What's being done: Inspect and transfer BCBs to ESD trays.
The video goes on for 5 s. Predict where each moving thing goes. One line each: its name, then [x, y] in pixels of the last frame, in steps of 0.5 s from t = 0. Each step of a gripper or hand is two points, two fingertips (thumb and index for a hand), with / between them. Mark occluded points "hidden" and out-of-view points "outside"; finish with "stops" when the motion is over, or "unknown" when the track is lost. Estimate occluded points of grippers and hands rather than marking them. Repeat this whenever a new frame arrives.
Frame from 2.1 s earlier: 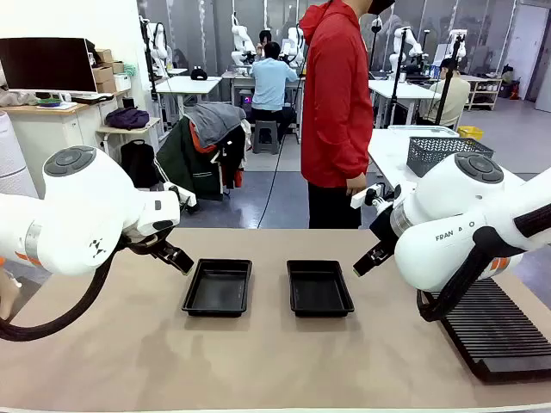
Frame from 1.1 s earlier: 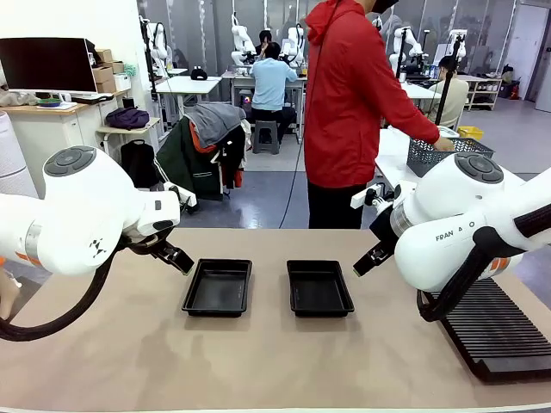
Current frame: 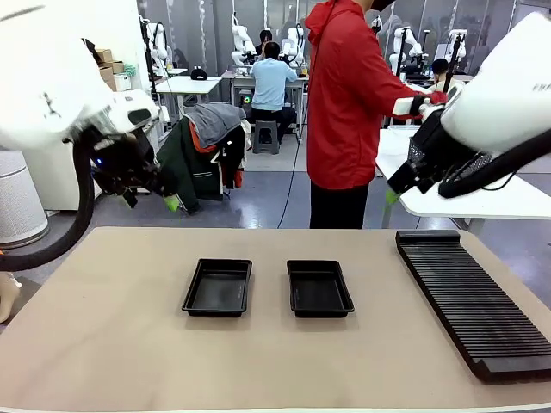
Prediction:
green perforated circuit board: hidden hidden [433, 82] [426, 86] [421, 89] [420, 90] [423, 93] [431, 96] [436, 97] [429, 95] [429, 98]
hand on the left: [449, 95]/[455, 97] [443, 82]/[450, 86] [444, 82]/[449, 89] [432, 90]/[437, 95] [423, 96]/[429, 101] [426, 97]/[431, 101] [427, 99]/[431, 103] [431, 96]/[436, 103] [434, 95]/[438, 103] [432, 98]/[431, 105] [431, 98]/[431, 106]
hand on the right: outside [421, 78]/[430, 77] [431, 83]/[445, 81] [425, 88]/[436, 89] [418, 92]/[428, 96] [413, 92]/[421, 93] [413, 94]/[420, 94] [419, 97]/[425, 98] [423, 100]/[428, 101] [415, 101]/[421, 101] [415, 102]/[421, 102]
robot's left gripper: [173, 208]/[136, 205] [167, 184]/[128, 192] [152, 165]/[112, 180] [147, 154]/[105, 170] [149, 145]/[105, 162] [136, 144]/[89, 161] [135, 144]/[88, 161] [137, 141]/[89, 156] [137, 139]/[89, 152] stops
robot's right gripper: [419, 191]/[389, 200] [455, 178]/[425, 173] [487, 171]/[457, 153] [525, 157]/[495, 134] [545, 153]/[515, 128] outside/[529, 121] outside/[528, 121] outside/[530, 121] outside/[538, 121] stops

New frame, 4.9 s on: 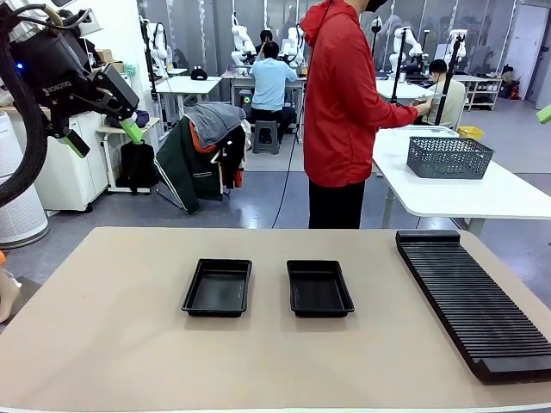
green perforated circuit board: [429, 98] [429, 99] [400, 110] [368, 140] [446, 202] [466, 242] [466, 275] [466, 281] stops
hand on the left: [432, 99]/[431, 106] [426, 93]/[428, 106] [395, 100]/[399, 119] [357, 132]/[356, 156] [307, 191]/[302, 202] [290, 204]/[284, 210] [282, 205]/[276, 210] [275, 214]/[271, 219] [267, 224]/[260, 228] [289, 217]/[282, 222] [319, 207]/[313, 212]
hand on the right: [416, 102]/[422, 102] [414, 99]/[420, 101] [394, 102]/[401, 104] [374, 131]/[381, 134] [449, 189]/[458, 194] [468, 229]/[477, 235] [468, 263]/[475, 269] [447, 217]/[455, 229] [381, 203]/[386, 212] [364, 194]/[368, 202] [362, 183]/[365, 190]
robot's right gripper: outside/[538, 121] outside/[538, 121] outside/[539, 124] outside/[547, 125] outside/[546, 126] outside/[546, 126] outside/[546, 126] outside/[546, 126] outside/[546, 126] outside/[544, 129] outside/[530, 164]

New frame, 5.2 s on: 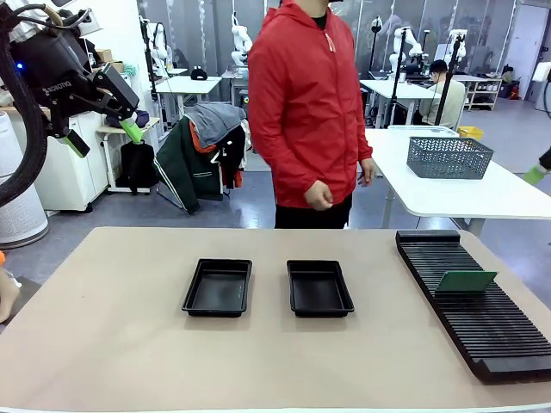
green perforated circuit board: hidden hidden hidden hidden hidden [454, 143] [444, 114] [430, 110] stops
hand on the left: [331, 203]/[325, 208] [387, 171]/[386, 173] [446, 138]/[453, 136] [445, 153]/[453, 154] [451, 152]/[460, 151] [457, 140]/[466, 137] [449, 111]/[456, 109] [432, 108]/[437, 108] [420, 113]/[421, 120] [414, 116]/[415, 123] [425, 107]/[428, 113]
hand on the right: [362, 179]/[364, 186] outside outside outside outside outside [387, 120]/[387, 127] outside [426, 108]/[443, 100] [427, 108]/[444, 100] [423, 105]/[432, 105]
robot's right gripper: [544, 168]/[526, 181] [524, 194]/[529, 223] [501, 217]/[517, 252] [482, 229]/[497, 263] [474, 245]/[488, 277] [471, 255]/[485, 286] [468, 257]/[480, 287] [466, 256]/[479, 286] [463, 260]/[475, 287] [465, 265]/[475, 286] [465, 270]/[472, 284]

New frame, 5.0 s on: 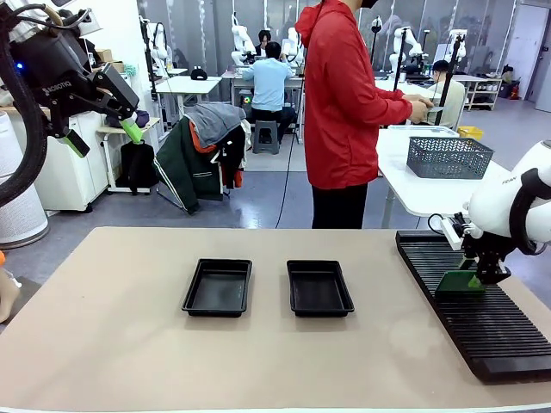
green perforated circuit board: [466, 281] [464, 279] [467, 273] [470, 266] [479, 251] [511, 203] [531, 172] [536, 169] [536, 169] [533, 169] [501, 179]
green perforated circuit board: [430, 109] [424, 107] [422, 106] [421, 105] [420, 105] [421, 107] [429, 105] [438, 100] [438, 100] [432, 100] [411, 119]
hand on the left: [425, 107]/[428, 113] [430, 102]/[433, 108] [428, 103]/[431, 108] [427, 103]/[430, 108] [425, 103]/[429, 108] [424, 105]/[427, 112] [429, 104]/[430, 113] [438, 99]/[438, 107] [438, 102]/[435, 109] [430, 98]/[429, 108] [401, 113]/[401, 127]
hand on the right: [423, 105]/[432, 105] [418, 100]/[425, 102] outside outside outside outside outside outside outside [408, 98]/[416, 96] [399, 116]/[406, 115]
robot's right gripper: [465, 270]/[472, 284] [465, 274]/[469, 282] [467, 280]/[468, 281] [470, 277]/[470, 278] [483, 253]/[483, 254] [519, 202]/[519, 203] [539, 174]/[540, 174] [542, 173]/[542, 174] [541, 173]/[542, 174] [541, 173]/[542, 174] [510, 180]/[510, 181]

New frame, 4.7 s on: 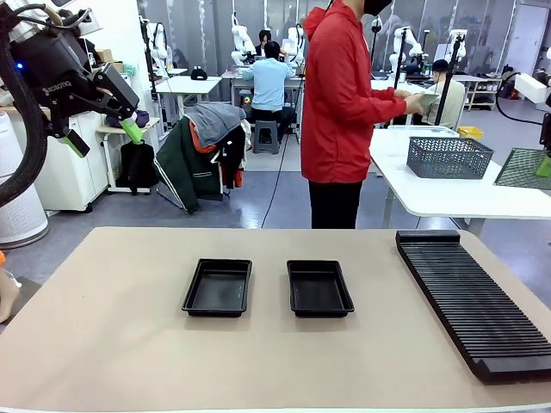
green perforated circuit board: [532, 169] [480, 185] [427, 202] [405, 230] [389, 261] [386, 266] [355, 255] [292, 248] [244, 253] [216, 262] [214, 271]
green perforated circuit board: [428, 100] [400, 132] [372, 163] [454, 208] [467, 257] [464, 271] stops
hand on the left: [424, 94]/[426, 108] [386, 125]/[385, 141] [347, 157]/[343, 174] [313, 182]/[318, 191] [306, 192]/[313, 199] [305, 194]/[313, 200] [295, 198]/[302, 203] outside outside [405, 143]/[405, 148] outside
hand on the right: [408, 98]/[416, 96] [392, 128]/[399, 128] [376, 157]/[383, 160] [457, 197]/[464, 201] [468, 246]/[475, 251] [464, 258]/[472, 268] outside [385, 185]/[388, 192] outside outside outside
robot's right gripper: [538, 173]/[539, 174] [483, 188]/[484, 188] [430, 208]/[429, 208] [405, 234]/[405, 234] [383, 277]/[382, 277] [383, 276]/[381, 276] [373, 271]/[372, 271] [282, 254]/[281, 253] [226, 250]/[225, 249] [212, 260]/[211, 259] [215, 268]/[214, 267]

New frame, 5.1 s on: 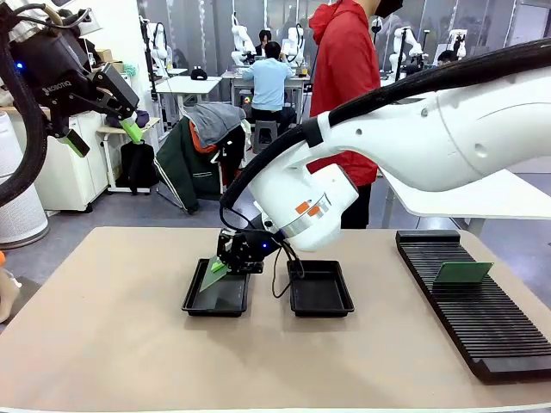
green perforated circuit board: [215, 273] [215, 276] [212, 278] [212, 281] [212, 283] [214, 285] [217, 287] [221, 291] stops
robot's right gripper: [216, 270]/[215, 269] [216, 274]/[215, 273] [214, 275]/[213, 275] [209, 280]/[208, 279] [212, 282]/[211, 281] [217, 286]/[205, 276] [230, 284]/[203, 267] [248, 270]/[213, 258] [266, 249]/[228, 242] [273, 246]/[235, 241] [272, 246]/[234, 240]

